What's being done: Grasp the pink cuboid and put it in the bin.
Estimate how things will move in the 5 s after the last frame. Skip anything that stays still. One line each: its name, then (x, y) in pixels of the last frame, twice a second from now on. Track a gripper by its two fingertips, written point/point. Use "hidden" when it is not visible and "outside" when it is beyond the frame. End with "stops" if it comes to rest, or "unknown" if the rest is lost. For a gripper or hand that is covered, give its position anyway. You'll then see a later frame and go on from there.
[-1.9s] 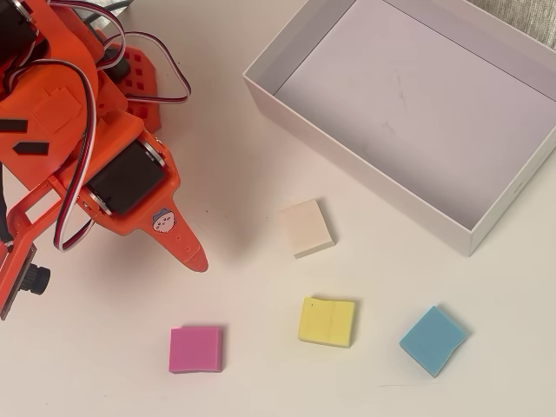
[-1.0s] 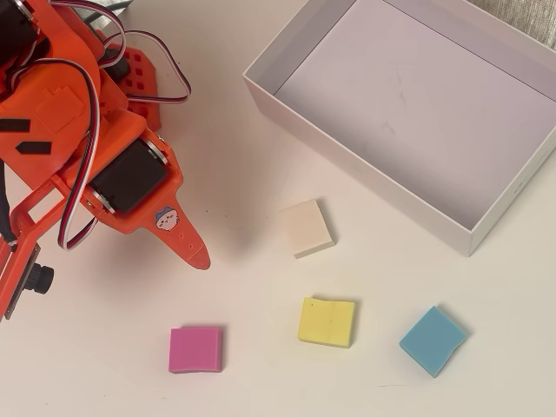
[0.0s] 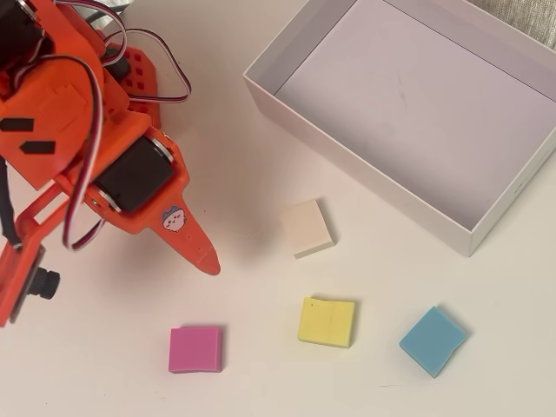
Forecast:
pink cuboid: (195, 349) (195, 349) (195, 349) (195, 349) (195, 349) (192, 357) (188, 366) (211, 322) (343, 62) (348, 45) (349, 56)
orange gripper: (217, 274)/(214, 270) (196, 329)/(207, 278) (174, 384)/(200, 285) (168, 415)/(195, 297) (185, 415)/(193, 316) (186, 412)/(188, 330) (183, 406)/(181, 343) (209, 343)/(201, 305) (351, 57)/(327, 65) (368, 33)/(333, 57) (373, 44)/(335, 69)

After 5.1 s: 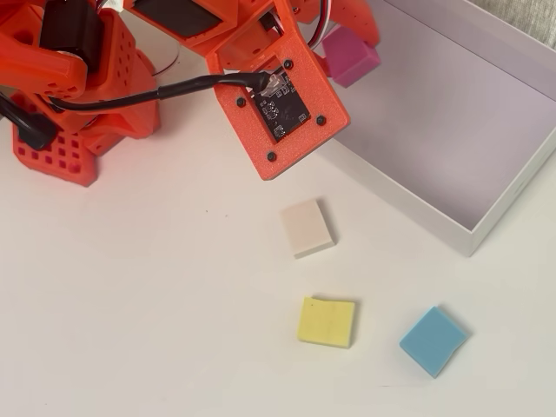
pink cuboid: (350, 56) (441, 129) (460, 135) stops
orange gripper: (375, 44)/(336, 70) (376, 4)/(343, 104) (305, 106)/(275, 213) (214, 272)/(205, 295) (209, 296)/(206, 292) (200, 286)/(197, 282) stops

